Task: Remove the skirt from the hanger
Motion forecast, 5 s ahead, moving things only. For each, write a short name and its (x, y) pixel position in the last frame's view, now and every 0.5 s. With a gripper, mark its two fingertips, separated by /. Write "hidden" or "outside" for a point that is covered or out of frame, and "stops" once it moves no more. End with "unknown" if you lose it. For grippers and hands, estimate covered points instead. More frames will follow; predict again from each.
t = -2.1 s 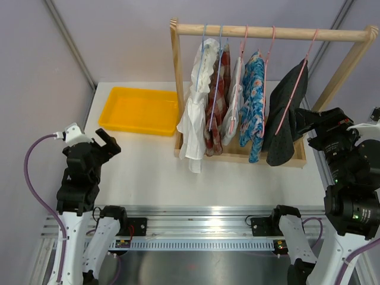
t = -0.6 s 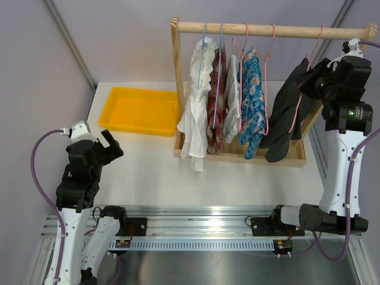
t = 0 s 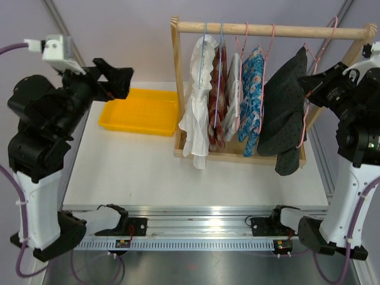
dark grey dotted skirt: (283, 113) (289, 136) (288, 146) (288, 150) (289, 158) (274, 186) (221, 201) (174, 174) (135, 130) (145, 85) (156, 107)
pink wire hanger: (312, 83) (320, 117) (323, 130) (326, 134) (325, 134) (320, 121) (312, 81) (298, 71) (292, 80) (293, 78) (299, 82)
robot's left gripper: (106, 68)/(134, 68) (236, 125)/(254, 153) (259, 180)/(264, 215) (277, 183)/(285, 217) (283, 199)/(283, 199) (229, 247)/(229, 247) (185, 220)/(185, 220) (152, 159)/(152, 159) (118, 86)/(118, 86) (130, 47)/(130, 47) (136, 105)/(148, 105)
robot's right gripper: (301, 79)/(301, 80) (306, 111)/(307, 111) (308, 127)/(308, 127) (306, 131)/(306, 131) (307, 133)/(308, 133) (305, 118)/(305, 118) (303, 72)/(303, 72) (285, 67)/(285, 67) (285, 78)/(290, 82) (290, 87)/(310, 101) (309, 86)/(331, 99)

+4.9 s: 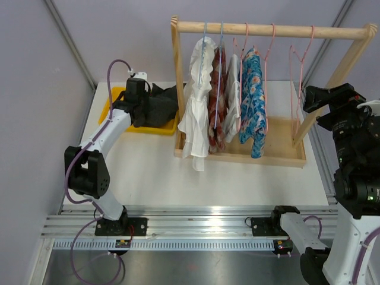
blue floral skirt: (253, 100) (255, 100) (256, 100) (260, 94) (265, 95) (270, 106) (272, 113) (268, 140) (221, 199) (164, 159) (134, 103)
pink wire hanger: (265, 79) (266, 78) (267, 78) (273, 68) (285, 65) (293, 84) (294, 89) (291, 85) (288, 72) (270, 76) (270, 77)
robot's left gripper: (142, 106)/(142, 106) (122, 94)/(143, 91) (97, 108)/(122, 103) (106, 119)/(130, 115) (168, 84)/(194, 97) (256, 138)/(270, 162) (275, 147)/(275, 148) (247, 186)/(247, 186) (197, 217)/(197, 217) (148, 134)/(148, 134) (115, 47)/(115, 47)
robot's right gripper: (309, 87)/(331, 101) (284, 68)/(304, 70) (253, 77)/(267, 85) (257, 77)/(257, 77) (266, 69)/(266, 69) (275, 89)/(275, 89) (273, 94)/(273, 94) (272, 92)/(273, 92) (270, 76)/(270, 76) (255, 82)/(255, 82) (255, 86)/(273, 95)

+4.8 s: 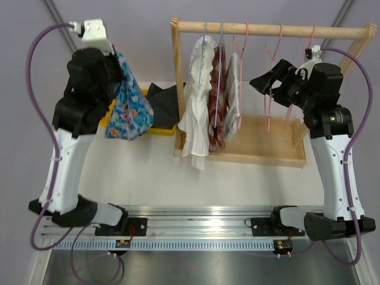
blue floral skirt: (128, 104) (145, 100) (144, 102) stops
small pale grey skirt: (232, 98) (232, 98) (232, 98) (233, 98) (239, 98) (244, 97) (250, 109) (250, 113) (248, 137) (216, 178) (159, 156)
pink wire hanger: (240, 77) (240, 77) (240, 77) (241, 77) (246, 73) (257, 70) (268, 82) (277, 93) (271, 87) (266, 77) (252, 72)
robot's left gripper: (115, 60)/(115, 60) (128, 91)/(129, 91) (119, 107)/(140, 101) (100, 120)/(123, 113) (112, 138)/(134, 132) (143, 98)/(168, 101) (224, 118)/(238, 141) (252, 142)/(253, 144) (228, 182)/(228, 182) (194, 208)/(194, 208) (149, 135)/(149, 135)
robot's right gripper: (252, 82)/(268, 91) (274, 92)/(293, 99) (264, 76)/(279, 75) (238, 75)/(251, 80) (233, 80)/(233, 80) (245, 70)/(245, 70) (253, 91)/(253, 91) (257, 103)/(257, 103) (255, 96)/(255, 96) (251, 86)/(251, 86) (238, 73)/(238, 73)

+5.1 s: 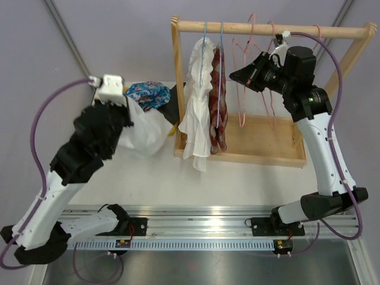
small pale grey skirt: (142, 128) (125, 98) (122, 113) (120, 109) stops
red plaid skirt: (218, 100) (218, 98) (217, 110) (218, 98) (217, 106) (219, 103) (224, 97) (241, 104) (245, 109) (246, 115) (247, 114)
white ruffled skirt: (197, 105) (197, 104) (194, 116) (196, 104) (195, 112) (196, 110) (199, 107) (203, 107) (201, 103) (201, 108) (200, 103)
pink wire hanger: (303, 78) (303, 79) (304, 82) (303, 78) (312, 79) (312, 77) (310, 77) (304, 76) stops
pink wire hanger: (265, 75) (259, 80) (257, 83) (261, 81) (261, 79) (244, 74) (237, 77) (252, 76) (253, 76) (250, 76) (249, 76)
pink wire hanger: (244, 71) (254, 81) (250, 134) (233, 199) (229, 225) (229, 232) stops
blue wire hanger: (220, 76) (219, 79) (218, 84) (218, 81) (218, 81) (221, 76) (228, 70) (250, 69) (258, 74) (250, 77) (250, 77)
blue wire hanger: (201, 71) (201, 75) (200, 78) (200, 76) (200, 76) (200, 73) (201, 72) stops
robot's left gripper: (127, 100)/(127, 100) (114, 63)/(114, 63) (121, 112)/(139, 105) (89, 87)/(112, 78) (132, 138)/(153, 138) (136, 137)/(157, 137) (140, 134)/(162, 135) (151, 113)/(175, 118) (187, 105)/(209, 117) (238, 118)/(254, 138) (250, 136)/(250, 137)
robot's right gripper: (232, 76)/(232, 76) (240, 87)/(241, 87) (256, 76)/(273, 81) (242, 55)/(252, 59) (227, 78)/(239, 83) (207, 87)/(212, 88) (220, 86)/(220, 86) (247, 81)/(248, 81) (255, 87)/(256, 87) (248, 90)/(248, 90) (250, 90)/(250, 90)

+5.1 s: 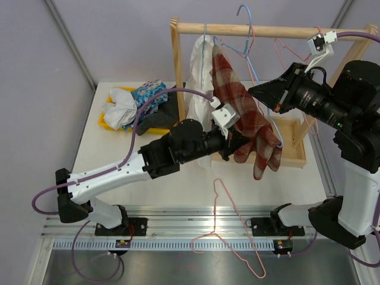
red plaid skirt: (248, 114) (236, 163) (192, 192) (153, 169) (139, 136) (120, 105) (141, 98) (147, 99) stops
white ruffled skirt: (200, 102) (198, 107) (194, 97) (191, 102) (190, 100) (193, 103) (197, 99) (197, 98) (200, 101) (199, 103) (200, 105)
pink wire hanger: (302, 77) (301, 77) (301, 77) (302, 77) (299, 77) (293, 74) (299, 75) (304, 78) stops
pink wire hanger: (249, 76) (247, 74) (245, 74) (242, 71) (245, 72) (254, 75) (261, 75) (259, 76) (261, 76) (264, 75) (271, 75)
blue wire hanger: (250, 77) (249, 75) (242, 65) (234, 65) (241, 69) (251, 71) (265, 68) (259, 67) (258, 71) (259, 73) (267, 75)
blue wire hanger: (203, 71) (202, 71) (201, 65) (199, 63) (199, 63) (200, 64) (201, 63) (201, 63) (202, 65) (202, 68) (203, 71)
robot's left gripper: (249, 140)/(249, 140) (215, 200)/(215, 200) (179, 195)/(179, 195) (148, 143)/(148, 143) (116, 108)/(116, 108) (99, 54)/(99, 54) (126, 74)/(126, 74) (125, 101)/(142, 95) (108, 83)/(128, 76) (105, 98)/(127, 91) (114, 120)/(136, 116)
robot's right gripper: (251, 89)/(251, 89) (250, 89)/(251, 89) (241, 70)/(242, 70) (233, 74)/(233, 75) (245, 78)/(245, 79) (253, 82)/(253, 82) (271, 73)/(272, 73) (259, 76)/(259, 76) (261, 88)/(262, 88) (255, 68)/(281, 71) (201, 74)/(217, 74)

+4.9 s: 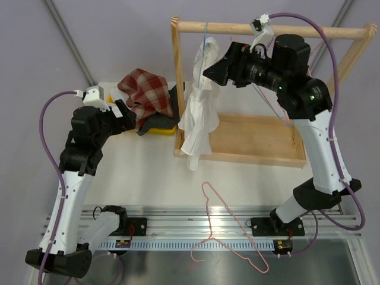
white ruffled skirt: (199, 105) (204, 105) (205, 102) (216, 102) (216, 102) (217, 101) (209, 113) (198, 129) (185, 140) (158, 121) (131, 101)
pink wire hanger: (270, 75) (277, 76) (273, 76) (267, 76) (264, 76) stops
blue wire hanger: (267, 75) (266, 75) (265, 75) (262, 75) stops
blue wire hanger: (202, 71) (205, 71) (208, 66) (221, 65) (224, 66) (227, 66) (228, 74) (228, 84) (229, 91) (232, 86) (236, 80)
robot's left gripper: (113, 118)/(135, 113) (126, 128)/(147, 125) (144, 134)/(164, 134) (192, 119)/(207, 133) (227, 139)/(240, 151) (224, 132)/(224, 132) (222, 188)/(222, 188) (213, 204)/(213, 204) (205, 195)/(205, 195) (175, 127)/(175, 127) (101, 25)/(101, 25)
robot's right gripper: (205, 73)/(221, 73) (192, 76)/(206, 76) (202, 72)/(202, 72) (215, 71)/(215, 71) (216, 71)/(217, 71) (219, 72)/(219, 72) (219, 89)/(219, 89) (218, 85)/(218, 85) (224, 83)/(225, 83) (272, 87)/(272, 87) (243, 71)/(243, 71)

